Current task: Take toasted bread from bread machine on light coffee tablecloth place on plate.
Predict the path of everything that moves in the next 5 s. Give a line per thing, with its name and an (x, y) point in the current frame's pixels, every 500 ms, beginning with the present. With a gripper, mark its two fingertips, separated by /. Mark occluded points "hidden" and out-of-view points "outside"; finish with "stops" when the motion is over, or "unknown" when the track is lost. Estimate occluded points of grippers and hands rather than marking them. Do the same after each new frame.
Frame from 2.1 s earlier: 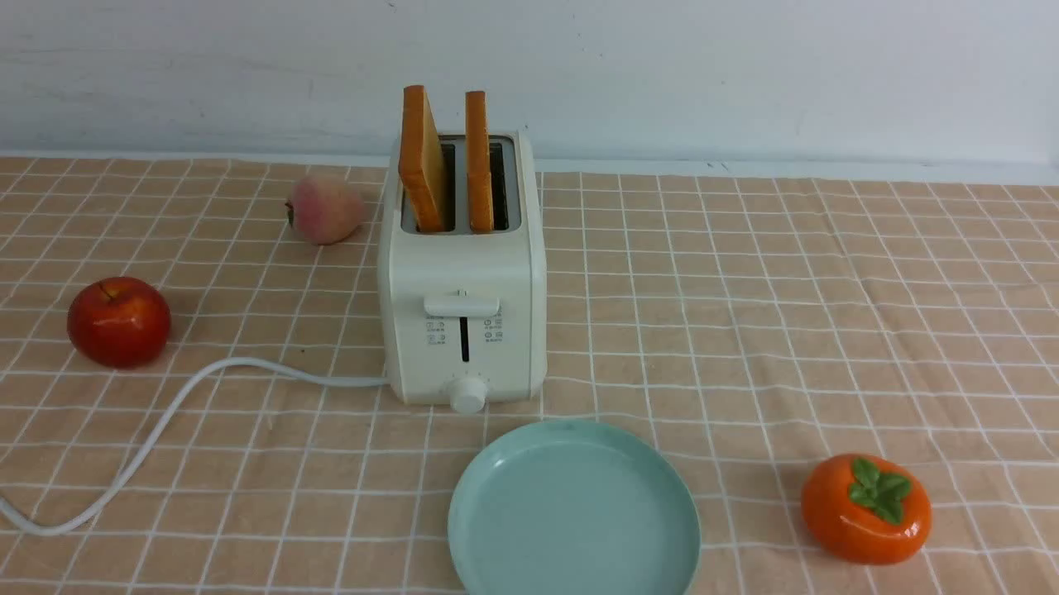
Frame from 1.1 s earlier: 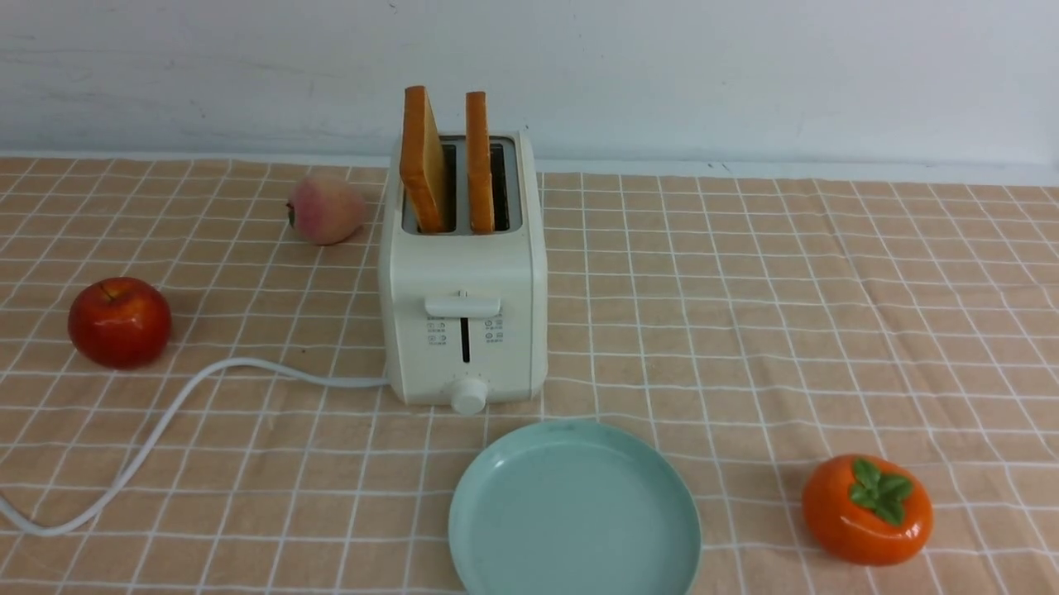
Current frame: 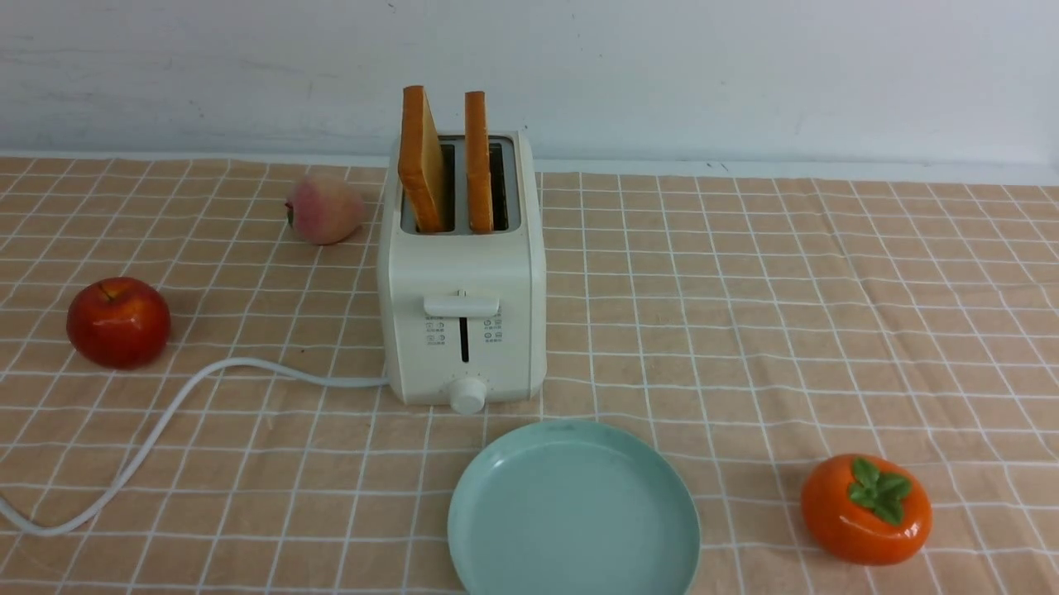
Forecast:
slice of toast: (480, 164) (480, 164) (480, 164) (480, 164) (480, 164) (480, 164) (480, 164) (574, 107) (710, 0) (719, 356) (549, 501)
robot's left gripper: outside outside outside (11, 526)/(63, 506) (0, 585)/(55, 565) (0, 585)/(55, 565) (1, 584)/(56, 564) (2, 584)/(57, 564) (3, 582)/(58, 561) (4, 581)/(59, 561) (18, 582)/(72, 561)
robot's right gripper: outside outside outside (983, 310)/(1022, 325) (590, 133)/(621, 135) (443, 101)/(506, 97) (452, 146)/(511, 140) (492, 135)/(508, 134) outside (672, 357)/(688, 357) (555, 443)/(580, 451)

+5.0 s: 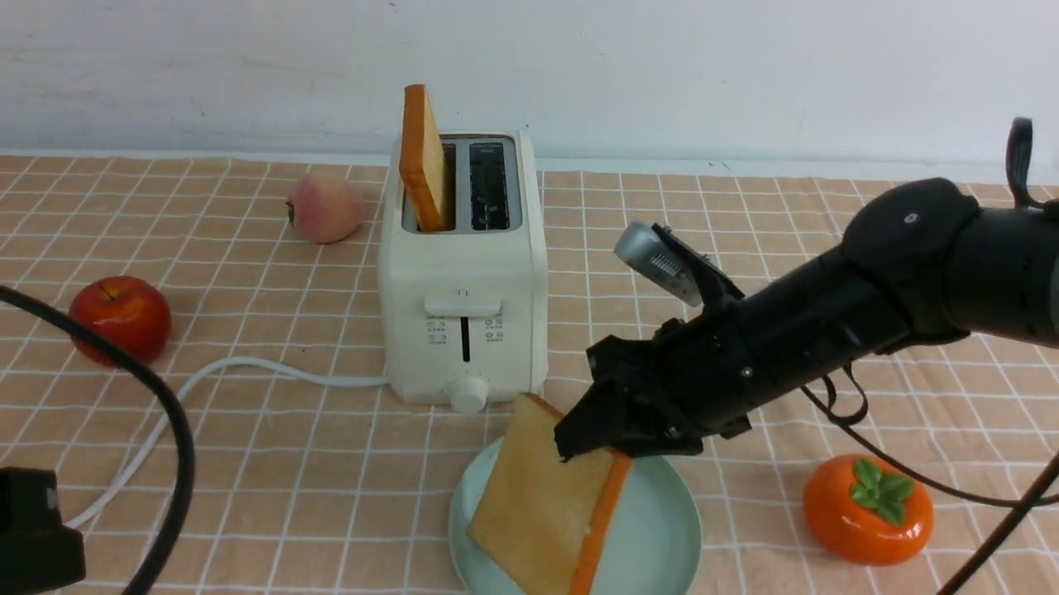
slice of toast: (549, 501) (574, 516) stops
slice of toast: (424, 162) (424, 162) (424, 162) (423, 159) (386, 115) (395, 154) (602, 431) (553, 470) (546, 479) stops
robot's left gripper: (18, 582)/(72, 561) (174, 361)/(215, 340) (320, 139)/(392, 117) (389, 162)/(449, 144) (369, 11)/(384, 7) (395, 199)/(411, 196) (576, 396)/(586, 394) (445, 427)/(515, 426) (144, 382)/(203, 381) (20, 584)/(20, 584) (22, 588)/(22, 588)
robot's right gripper: (555, 443)/(580, 451) (649, 343)/(720, 323) (804, 285)/(875, 272) (837, 335)/(910, 316) (848, 335)/(923, 313) (852, 322)/(927, 300) (847, 312)/(922, 290) (854, 302)/(927, 281) (1018, 269)/(1020, 268) (1052, 534)/(1053, 534) outside

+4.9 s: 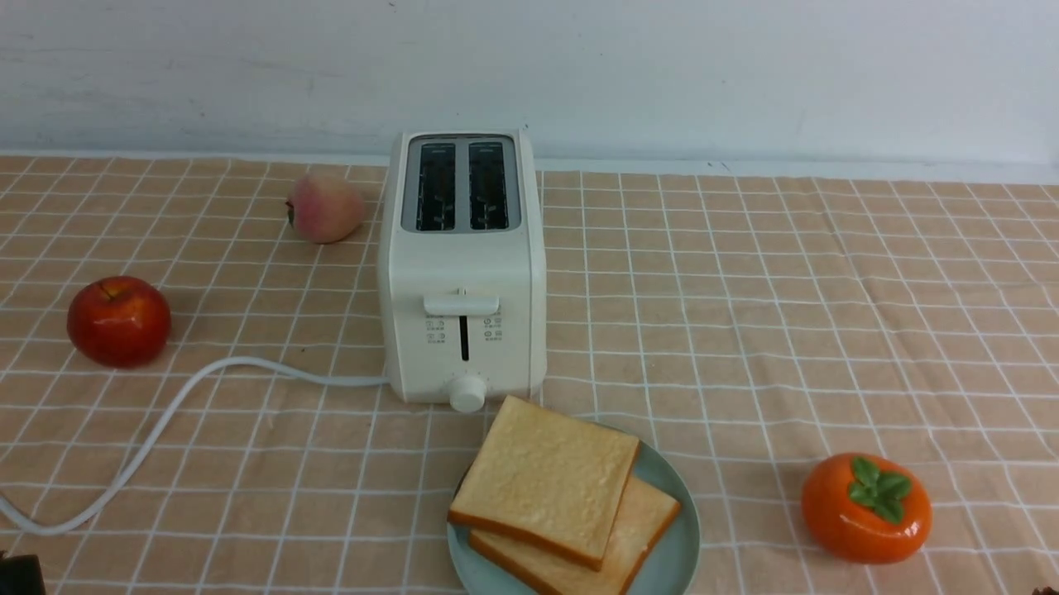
robot's left gripper: (22, 588)/(22, 588) (22, 588)/(22, 588) outside outside outside outside stops

